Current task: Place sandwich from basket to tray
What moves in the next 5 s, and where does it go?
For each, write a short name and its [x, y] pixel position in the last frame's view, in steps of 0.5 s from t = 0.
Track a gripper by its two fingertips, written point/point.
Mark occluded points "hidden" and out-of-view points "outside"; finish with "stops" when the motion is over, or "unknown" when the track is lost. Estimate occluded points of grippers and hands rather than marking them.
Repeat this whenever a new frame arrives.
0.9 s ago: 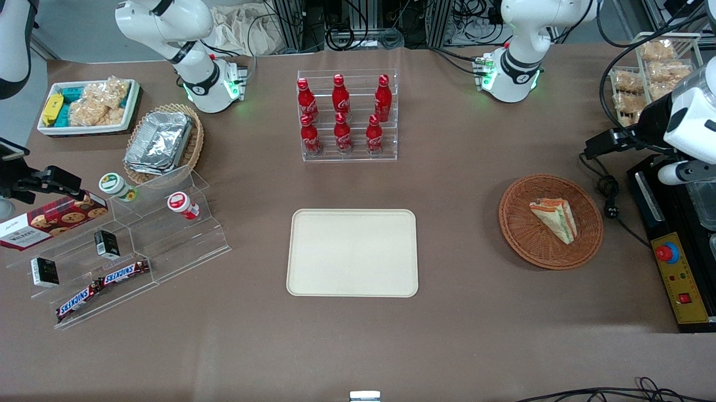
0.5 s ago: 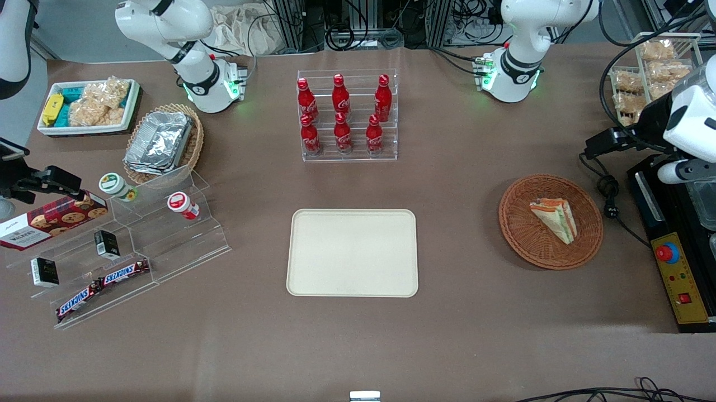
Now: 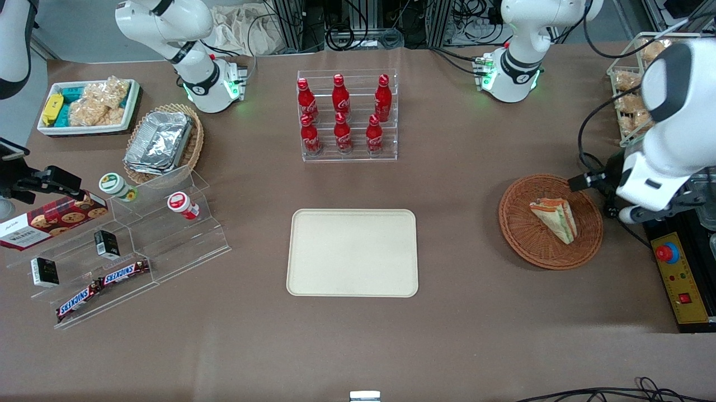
wrapped triangular sandwich: [556, 219] [556, 219] [556, 219] [558, 221] [523, 222] [440, 220] [403, 241] stops
gripper: [574, 194]/[612, 183] [563, 215]/[590, 201] [550, 225]/[573, 209] [554, 225]/[563, 218] [536, 217]/[542, 214] [437, 214]/[442, 213] [398, 235]/[403, 235] [388, 246]/[412, 244] [432, 249]/[467, 240] [520, 208]/[560, 199] [586, 154]/[629, 148]

